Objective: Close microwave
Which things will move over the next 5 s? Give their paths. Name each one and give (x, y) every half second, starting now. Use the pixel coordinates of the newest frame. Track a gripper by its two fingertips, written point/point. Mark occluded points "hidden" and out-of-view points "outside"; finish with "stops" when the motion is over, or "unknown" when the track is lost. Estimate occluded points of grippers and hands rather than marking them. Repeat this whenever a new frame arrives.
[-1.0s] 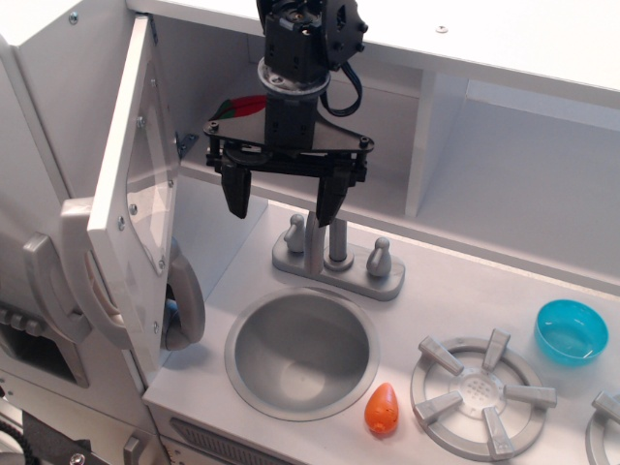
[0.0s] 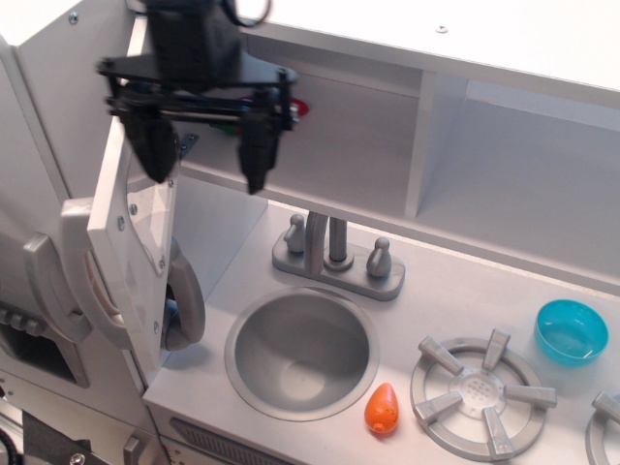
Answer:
white microwave door: (135, 197) (134, 197) (134, 197) (146, 195) (205, 184) (233, 172) (238, 170) (253, 158) (278, 139) (284, 123) (285, 120)
black robot gripper: (160, 181)/(255, 192) (80, 185)/(170, 195) (25, 207)/(113, 219) (98, 208)/(195, 217) (192, 205)/(291, 213) (247, 192)/(354, 190) (193, 245)/(303, 257) (194, 230)/(289, 247) (232, 215)/(316, 229) (272, 183)/(352, 189) (284, 153)/(363, 155)

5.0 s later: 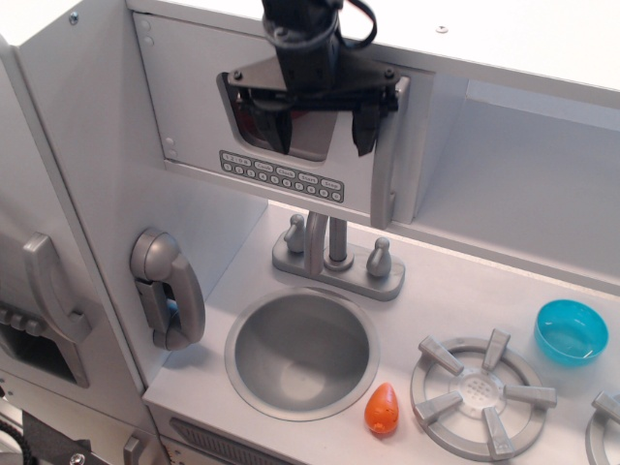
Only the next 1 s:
black robot gripper: (284, 153)/(363, 155) (212, 180)/(292, 186) (139, 207)/(221, 218)

